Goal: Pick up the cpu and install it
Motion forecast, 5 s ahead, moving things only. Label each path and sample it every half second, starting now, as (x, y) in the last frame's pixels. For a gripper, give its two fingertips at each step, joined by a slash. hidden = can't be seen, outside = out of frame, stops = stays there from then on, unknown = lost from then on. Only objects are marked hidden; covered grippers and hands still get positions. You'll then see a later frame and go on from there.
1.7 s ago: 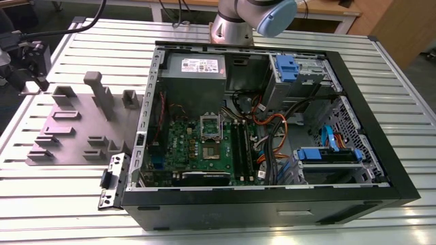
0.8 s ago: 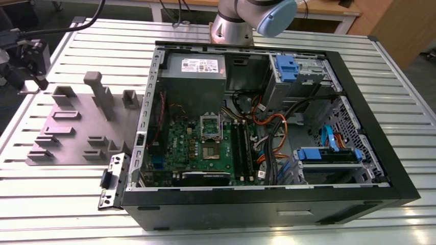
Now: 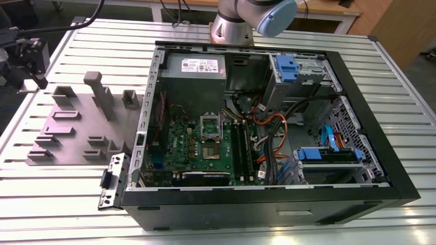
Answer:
silver square CPU: (29, 86) (28, 85) (27, 85) (27, 84) (26, 83) (26, 83) (25, 82) (24, 81) stops

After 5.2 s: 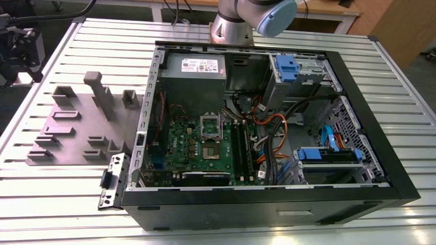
silver square CPU: (22, 79) (22, 79) (22, 78) (21, 78) (21, 77) (20, 76) (19, 75) (18, 74) (17, 73) stops
gripper: (42, 85)/(21, 86) (42, 84)/(21, 85) (42, 84)/(20, 85) (41, 84)/(20, 84) (41, 83)/(19, 84) (40, 82)/(18, 82) (39, 81)/(17, 81) (38, 80)/(16, 80) (37, 78)/(15, 79) stops

